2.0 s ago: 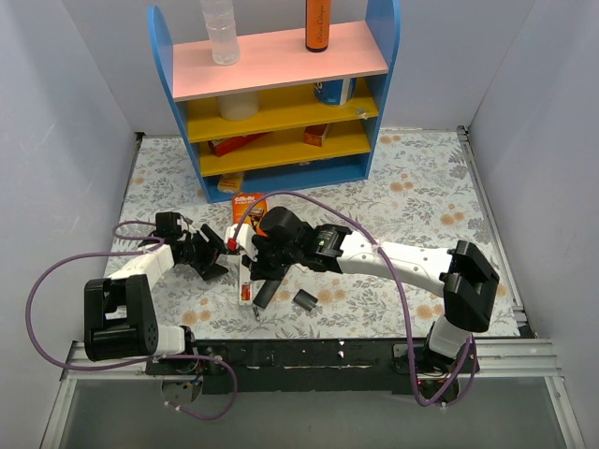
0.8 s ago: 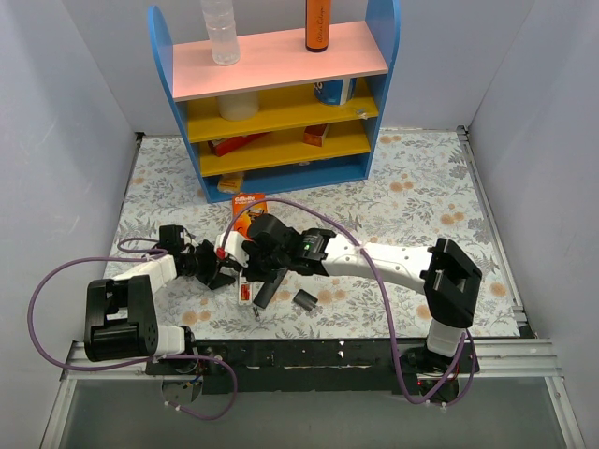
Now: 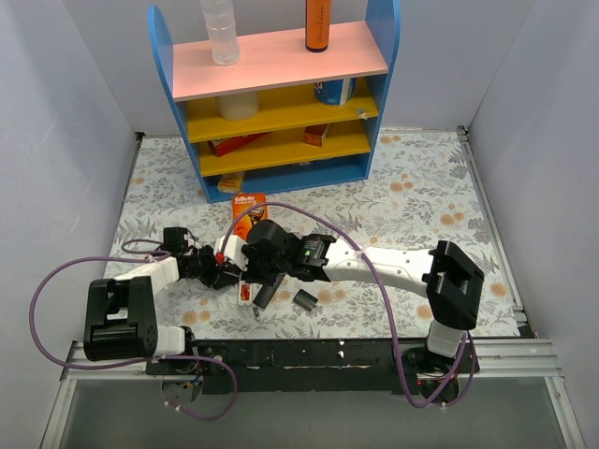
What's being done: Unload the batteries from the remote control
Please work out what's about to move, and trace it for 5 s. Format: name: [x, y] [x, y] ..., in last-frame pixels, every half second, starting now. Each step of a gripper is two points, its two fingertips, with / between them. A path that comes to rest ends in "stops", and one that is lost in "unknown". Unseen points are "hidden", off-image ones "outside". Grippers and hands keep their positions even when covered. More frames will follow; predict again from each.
white remote control: [246, 280] [246, 280] [246, 280] [246, 280] [246, 280] [246, 280] [246, 280] [246, 280] [242, 280] [233, 285] [231, 286]
red battery: [244, 292] [244, 292] [244, 287] [243, 279] hidden [262, 262] [262, 262] [263, 262] hidden hidden [268, 263]
thin clear-handled screwdriver: hidden hidden hidden hidden [266, 278] [267, 276] [272, 267] [272, 263] [264, 265] [255, 265] [257, 259]
robot's left gripper: [239, 278]/[243, 271] [239, 279]/[242, 272] [239, 279]/[243, 272] [239, 279]/[242, 272] [239, 278]/[243, 272] [232, 281]/[238, 271] [227, 267]/[235, 255] [226, 266]/[236, 254] [223, 265]/[234, 252] [218, 259]/[230, 246] [218, 262]/[229, 250]
robot's right gripper: [247, 278]/[247, 276] [245, 278]/[245, 276] [249, 278]/[249, 276] [264, 283]/[264, 282] [267, 281]/[267, 279] [267, 275]/[268, 274] [273, 261]/[273, 260] [275, 258]/[276, 257] [263, 263]/[264, 262] [249, 268]/[249, 267] [251, 255]/[252, 254]

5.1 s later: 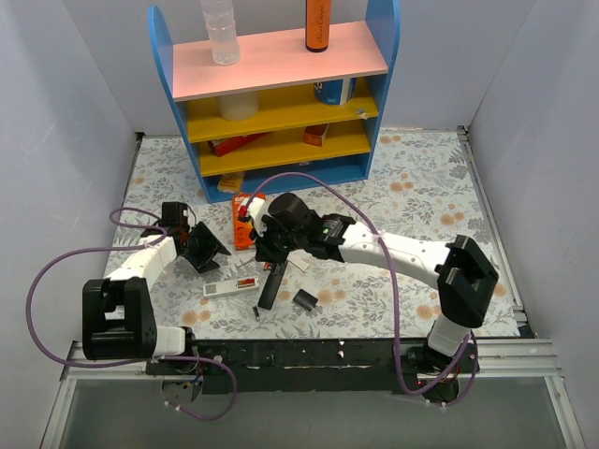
thin clear-handled screwdriver: [258, 256] [269, 270] [269, 270] [269, 263] [269, 261] [269, 258] [268, 260] [268, 261] [268, 263] [269, 266] [270, 270]
robot's left gripper: [219, 265]/[229, 253] [222, 270]/[232, 260] [227, 273]/[235, 265] [233, 280]/[240, 272] [236, 276]/[241, 270] [234, 263]/[238, 260] [238, 266]/[240, 263] stops
robot's right gripper: [257, 256]/[258, 255] [270, 278]/[271, 277] [270, 273]/[271, 272] [272, 262]/[273, 261] [269, 257]/[270, 256] [271, 254]/[272, 253] [266, 256]/[267, 255] [264, 260]/[264, 259] [265, 265]/[266, 264] [268, 267]/[269, 267] [270, 270]/[271, 269]

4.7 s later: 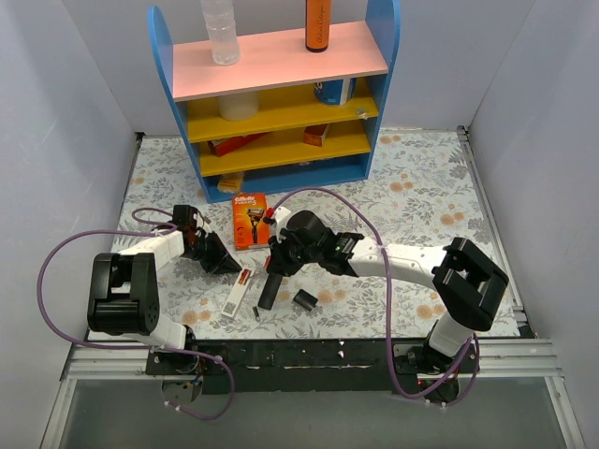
thin clear-handled screwdriver: [270, 268] [271, 273] [270, 276] [269, 281] [269, 284] [269, 284] [268, 287] [267, 293] [269, 275] [267, 268] hidden
robot's left gripper: [239, 270]/[241, 268] [240, 270]/[242, 268] [241, 270]/[242, 268] [241, 270]/[243, 268] [241, 269]/[243, 268] [242, 269]/[243, 268] [230, 265]/[235, 262] [231, 279]/[234, 277] [230, 283]/[234, 281] [226, 274]/[231, 270] [232, 266]/[236, 262]
robot's right gripper: [269, 268]/[270, 267] [272, 272]/[272, 271] [273, 276]/[274, 275] [269, 277]/[270, 276] [276, 293]/[277, 292] [280, 295]/[280, 294] [270, 292]/[271, 291] [281, 303]/[282, 302] [280, 281]/[281, 280] [281, 272]/[282, 271] [276, 271]/[277, 270]

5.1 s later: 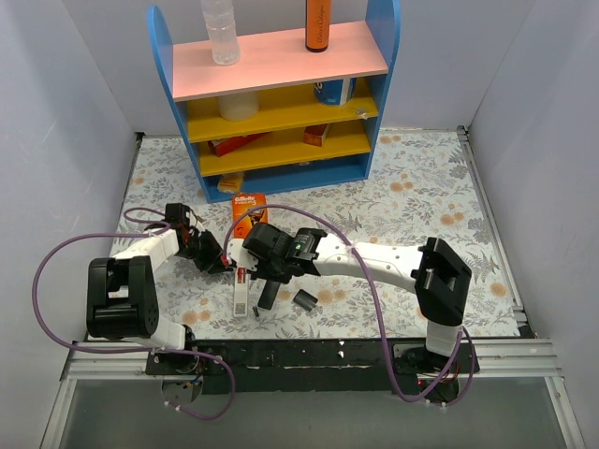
red battery: [241, 275] [241, 275] [241, 275] [241, 275] [241, 275] [241, 275] [241, 275] [241, 272] hidden hidden [246, 254]
robot's left gripper: [232, 268]/[235, 265] [233, 269]/[236, 267] [234, 269]/[236, 267] [234, 269]/[236, 267] [235, 269]/[236, 267] [235, 269]/[237, 267] [235, 269]/[237, 267] [236, 269]/[237, 267] [236, 269]/[237, 267] [230, 249]/[233, 245] [221, 243]/[242, 226]
robot's right gripper: [274, 273]/[275, 272] [274, 270]/[275, 268] [273, 269]/[273, 268] [273, 268]/[273, 267] [273, 267]/[273, 265] [274, 271]/[274, 269] [274, 273]/[274, 272] [275, 278]/[275, 276] [276, 277]/[276, 276] [280, 265]/[280, 264] [329, 254]/[331, 253]

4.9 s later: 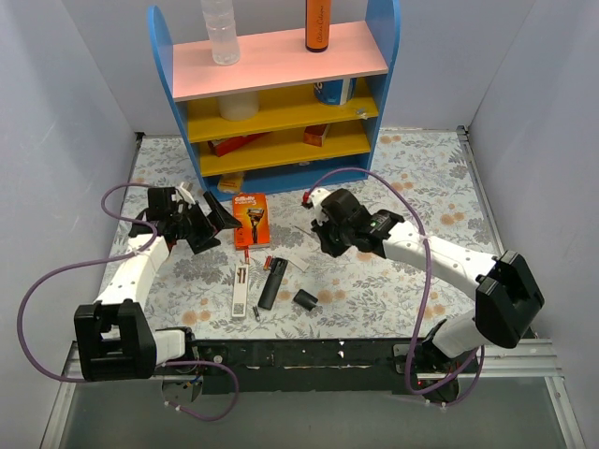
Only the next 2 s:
thin clear-handled screwdriver: [313, 237] [330, 254] stops
robot's left gripper: [220, 241]/[241, 223] [223, 254]/[244, 238] [221, 252]/[242, 236] [218, 236]/[239, 221] [224, 214]/[241, 204]
robot's right gripper: [323, 247]/[324, 247] [340, 263]/[341, 263] [337, 269]/[343, 267] [326, 252]/[351, 240] [332, 234]/[361, 226]

